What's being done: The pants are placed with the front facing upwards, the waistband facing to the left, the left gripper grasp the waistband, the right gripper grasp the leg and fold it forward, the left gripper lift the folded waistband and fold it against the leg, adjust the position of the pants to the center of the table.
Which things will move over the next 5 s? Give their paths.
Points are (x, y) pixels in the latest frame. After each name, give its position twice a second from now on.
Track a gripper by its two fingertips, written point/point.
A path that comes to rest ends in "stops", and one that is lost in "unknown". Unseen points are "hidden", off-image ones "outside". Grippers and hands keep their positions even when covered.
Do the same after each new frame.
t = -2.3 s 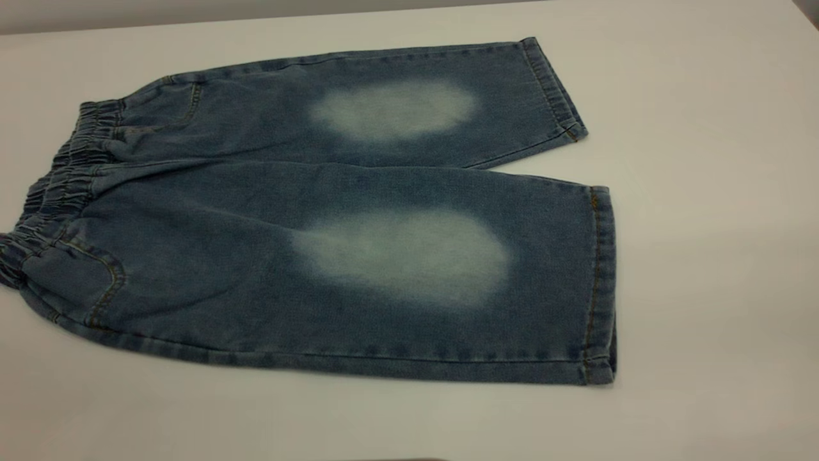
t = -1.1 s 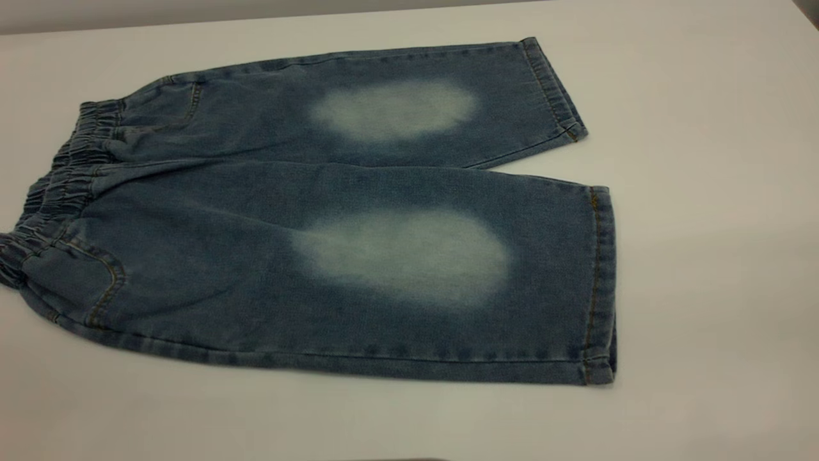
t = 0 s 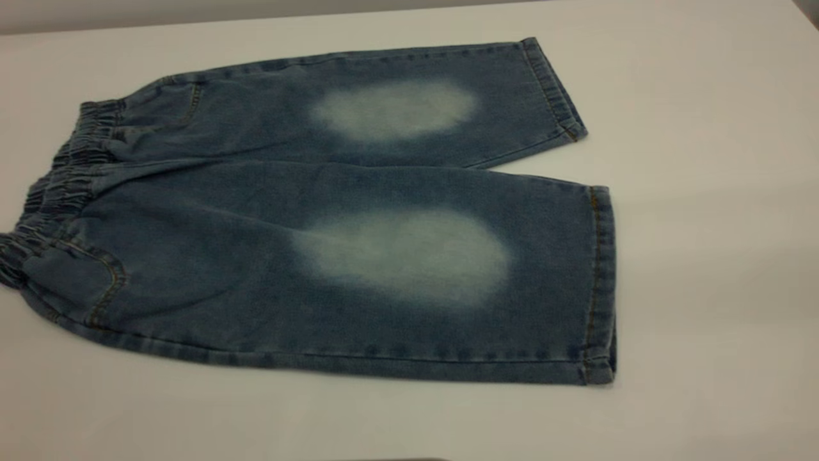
left gripper: outside outside (5, 168)/(0, 199) outside (12, 253)/(0, 289) (40, 251)/(0, 292) (57, 252)/(4, 282) (33, 219)/(15, 233) (19, 197)/(12, 206) (17, 191)/(9, 200) (17, 191)/(9, 199)
right gripper: outside outside (681, 148)/(765, 180) (667, 145)/(751, 172) (668, 141)/(752, 169) (668, 141)/(753, 169) (667, 153)/(752, 181) (653, 236)/(738, 273) (598, 320)/(672, 373) (569, 352)/(634, 413) (553, 359)/(617, 418)

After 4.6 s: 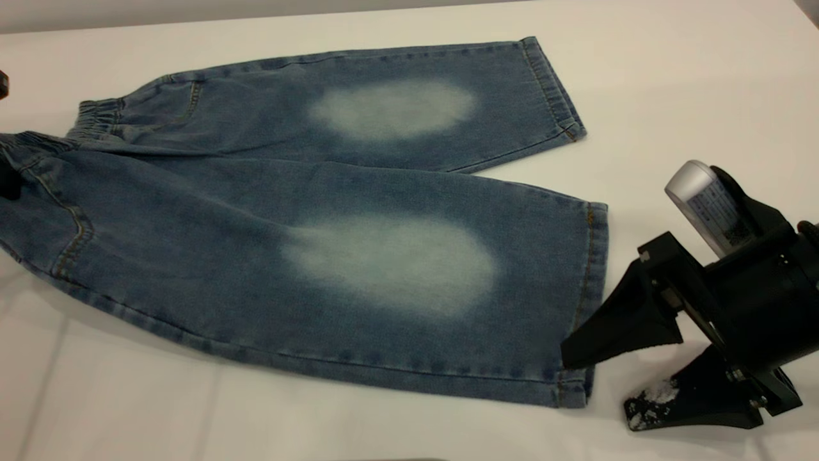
blue denim pants: (316, 216) (316, 216) (316, 216) (316, 216) (314, 213) (309, 210) (305, 206) (295, 166) (284, 123) (274, 85) (266, 94)
left gripper: (17, 191)/(9, 200) (17, 190)/(9, 199) (17, 190)/(9, 199) (17, 190)/(9, 199) (17, 193)/(9, 202) (19, 207)/(11, 216) (20, 220)/(13, 229) outside outside outside outside
right gripper: (566, 355)/(630, 416) (548, 361)/(612, 419) (531, 367)/(595, 422) (514, 374)/(578, 425) (506, 328)/(561, 374) (536, 303)/(571, 335) (566, 279)/(580, 296) (540, 188)/(551, 202) (509, 92)/(518, 104) (483, 10)/(491, 19) (495, 27)/(500, 36)

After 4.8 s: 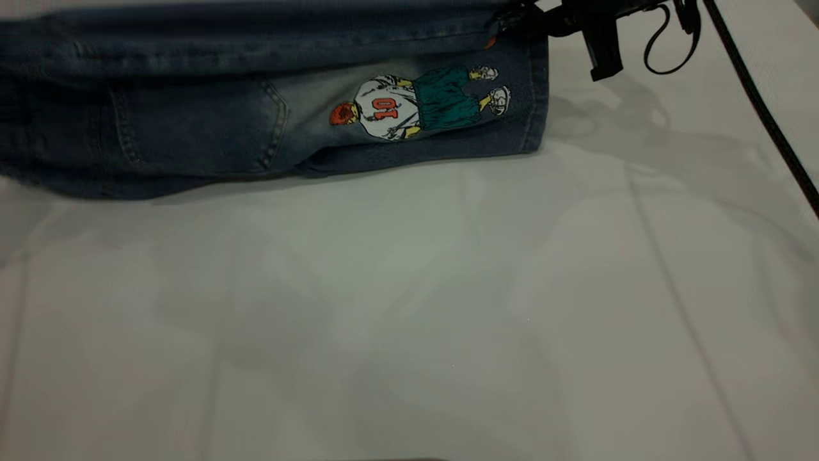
blue denim pants: (265, 90) (270, 102) (270, 112) (266, 115) (266, 115) (266, 115) (266, 115) (266, 115) (266, 115) (266, 115) (275, 106)
left gripper: outside outside (72, 77)/(57, 99) (86, 44)/(55, 85) (75, 35)/(38, 76) (46, 61)/(0, 92) outside (53, 150)/(3, 197) (63, 155)/(12, 201) (53, 157)/(42, 172) (46, 96)/(38, 106)
right gripper: (496, 26)/(502, 35) (492, 30)/(497, 40) (485, 22)/(496, 48) (464, 3)/(485, 54) (433, 0)/(457, 54) (425, 0)/(452, 62) (424, 0)/(452, 64) (423, 0)/(451, 64) (422, 0)/(450, 64) (398, 5)/(429, 72) (303, 18)/(356, 59)

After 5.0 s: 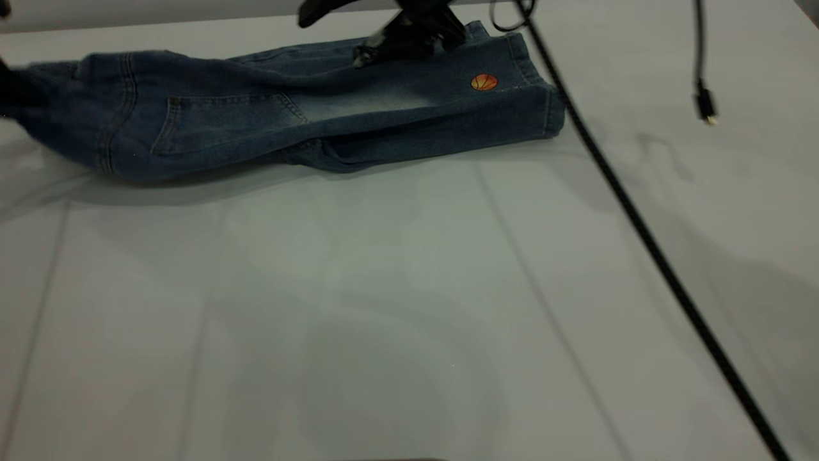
blue denim pants: (275, 106) (304, 102) (332, 97) (361, 92) (381, 93) (393, 96) (404, 99) (411, 95) (413, 93) (415, 98) (412, 116)
right gripper: (303, 18)/(356, 59) (341, 43)/(392, 73) (378, 68)/(427, 88) (416, 92)/(463, 102) (406, 104)/(453, 109) outside outside outside (366, 24)/(420, 8) (419, 93)/(467, 77) (411, 133)/(466, 123)

